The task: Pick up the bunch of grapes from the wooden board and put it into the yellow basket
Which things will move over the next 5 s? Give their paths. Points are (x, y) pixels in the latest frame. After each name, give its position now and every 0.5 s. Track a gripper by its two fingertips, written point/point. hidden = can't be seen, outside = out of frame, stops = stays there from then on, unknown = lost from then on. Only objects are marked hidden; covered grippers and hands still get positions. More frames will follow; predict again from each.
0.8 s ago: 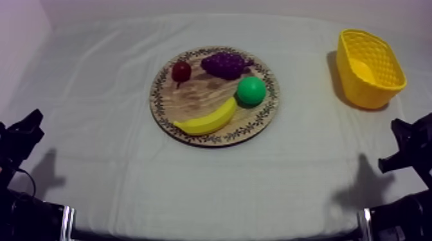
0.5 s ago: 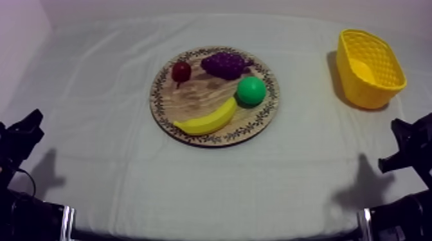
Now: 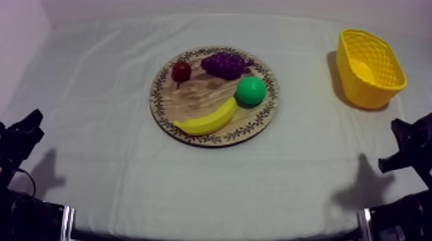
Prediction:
robot's right gripper: (384, 120)/(384, 120) (388, 111)/(388, 111) (405, 48)/(405, 48) outside outside outside (219, 13)/outside (202, 45)/(224, 24) (197, 68)/(217, 49) (198, 78)/(214, 63) (200, 74)/(215, 61)

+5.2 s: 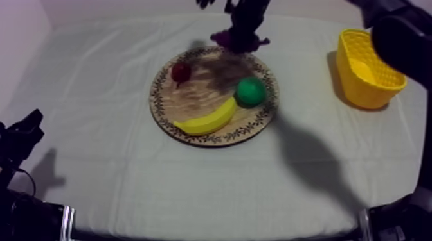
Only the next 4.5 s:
purple bunch of grapes: (238, 40) hidden hidden (381, 16) (373, 42) (365, 49) (357, 61) (356, 65) stops
robot's right gripper: (209, 50)/(225, 38) outside outside (352, 6)/(374, 12) (344, 28)/(368, 34) (347, 16)/(378, 25) (375, 1)/(388, 5) (398, 29)/(398, 29) (386, 94)/(386, 94) (386, 116)/(387, 116)

